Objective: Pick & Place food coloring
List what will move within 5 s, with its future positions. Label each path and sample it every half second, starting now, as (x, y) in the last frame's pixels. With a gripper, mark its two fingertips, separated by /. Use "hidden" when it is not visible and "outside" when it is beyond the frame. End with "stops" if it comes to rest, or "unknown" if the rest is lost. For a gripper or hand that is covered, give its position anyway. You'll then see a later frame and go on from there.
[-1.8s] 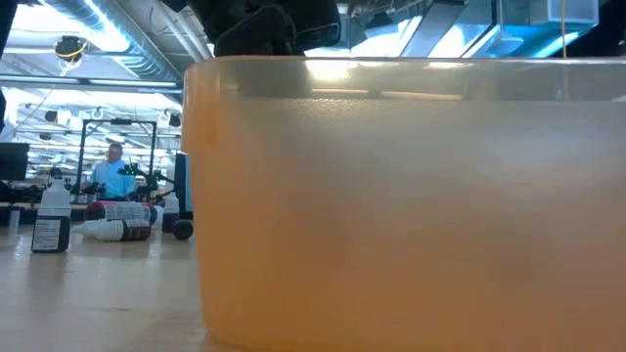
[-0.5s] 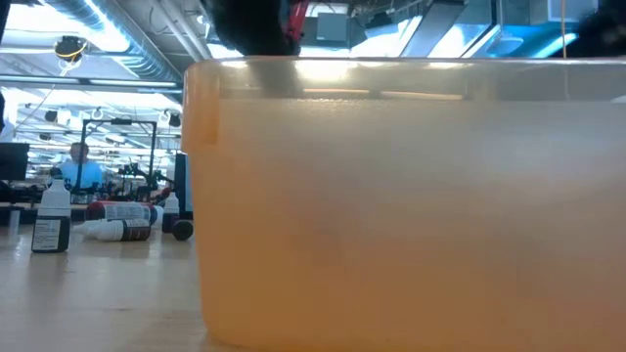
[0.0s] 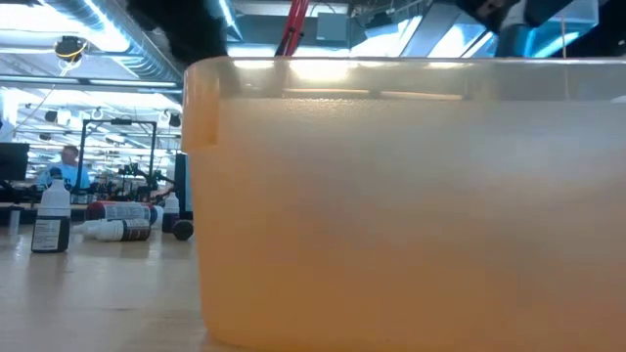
left gripper: (208, 96)/(225, 94) (191, 122)/(203, 117) (191, 122)/(203, 117) (191, 122)/(203, 117) (191, 122)/(203, 117) (191, 122)/(203, 117) (191, 122)/(203, 117) (190, 123)/(203, 118) (190, 123)/(202, 118) (170, 126)/(181, 119) (124, 131)/(132, 124)
right gripper: (507, 93)/(523, 93) (504, 132)/(533, 132) (549, 173)/(582, 173) (569, 204)/(604, 204) (576, 222)/(610, 222) (577, 225)/(611, 225) (577, 225)/(611, 225) (581, 227)/(614, 227) (587, 230)/(618, 230) (581, 212)/(613, 212) (574, 176)/(608, 176)

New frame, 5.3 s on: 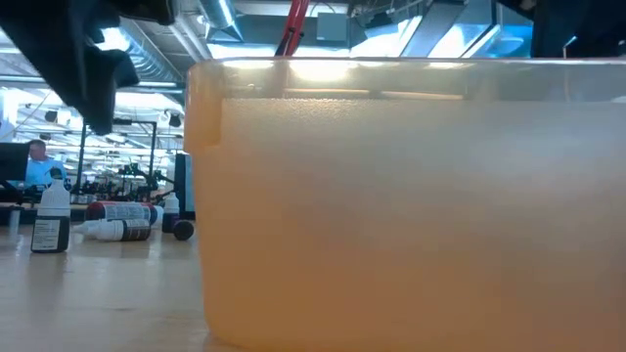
left gripper: (99, 134)/(109, 130) (66, 173)/(92, 171) (41, 207)/(77, 202) (37, 227)/(71, 211) (75, 204)/(100, 190) (210, 97)/(229, 86) (291, 89)/(307, 81) (312, 139)/(332, 130) (318, 180)/(339, 167) (321, 198)/(340, 183) (321, 199)/(340, 185)

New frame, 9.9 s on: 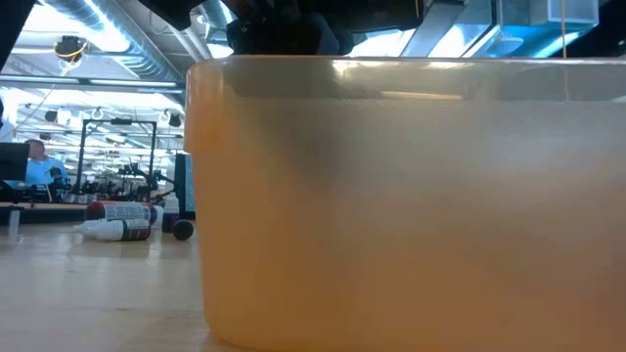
left gripper: (323, 198)/(342, 183) (325, 172)/(345, 160) (337, 44)/(357, 45) (315, 23)/(330, 12) outside outside outside outside outside outside outside
right gripper: outside outside outside outside outside (406, 156)/(435, 156) (403, 177)/(432, 177) (421, 205)/(450, 205) (435, 225)/(462, 225) (421, 196)/(445, 196) (401, 88)/(425, 93)

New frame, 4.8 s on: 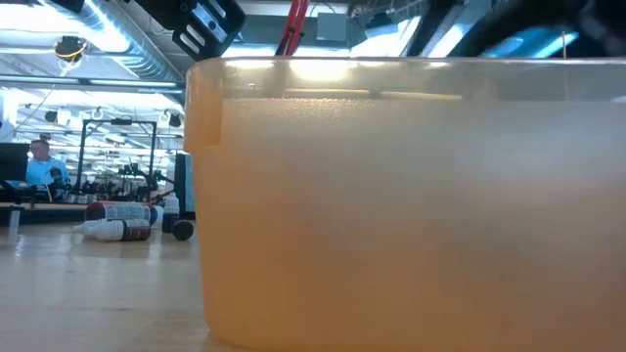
right gripper: (401, 88)/(425, 93) outside (518, 156)/(543, 156) (496, 174)/(521, 174) (474, 192)/(498, 192) (445, 177)/(468, 179) (414, 154)/(435, 157) (383, 132)/(403, 136) (384, 147)/(406, 150) (392, 171)/(418, 173) (401, 196)/(430, 196)

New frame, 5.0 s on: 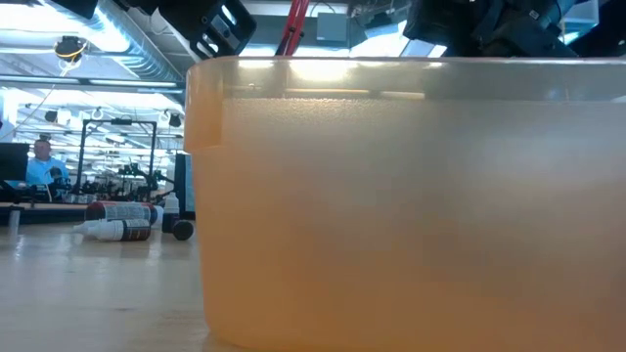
right gripper: (401, 196)/(430, 196) (425, 191)/(455, 191) (509, 171)/(538, 171) (535, 179)/(564, 179) (543, 200)/(572, 200) outside outside outside outside outside outside

